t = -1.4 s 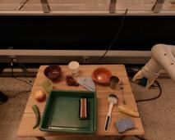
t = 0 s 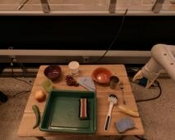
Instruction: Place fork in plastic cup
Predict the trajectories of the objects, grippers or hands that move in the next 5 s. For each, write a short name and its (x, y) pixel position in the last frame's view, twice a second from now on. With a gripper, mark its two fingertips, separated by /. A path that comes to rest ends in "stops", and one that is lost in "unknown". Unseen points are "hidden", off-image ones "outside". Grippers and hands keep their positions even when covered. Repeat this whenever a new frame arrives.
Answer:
metal fork: (123, 93) (123, 93) (123, 93) (123, 93) (123, 93) (123, 93) (123, 93) (123, 93) (126, 92) (130, 86) (131, 81)
robot's right gripper: (146, 89)/(132, 82) (146, 89)/(132, 82) (145, 90)/(131, 83) (134, 93)/(120, 88) (132, 94)/(119, 90) (130, 95)/(117, 93) (126, 95)/(118, 94) (124, 94)/(122, 94) (124, 93)/(123, 93) (130, 88)/(129, 88) (133, 82)/(131, 82)

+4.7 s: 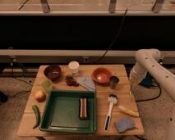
metal fork: (131, 84) (132, 79) (121, 82) (112, 84) (111, 85) (103, 85) (83, 87) (70, 86) (63, 87) (55, 87) (50, 86)
robot's right gripper: (131, 86)/(130, 86) (132, 81)/(131, 80) (123, 82)/(122, 82) (112, 85)/(111, 85) (112, 85)/(111, 85) (103, 86)/(102, 86) (83, 87)/(82, 87) (70, 86)/(69, 86) (63, 87)/(62, 87) (55, 88)/(54, 88) (51, 87)/(48, 88)

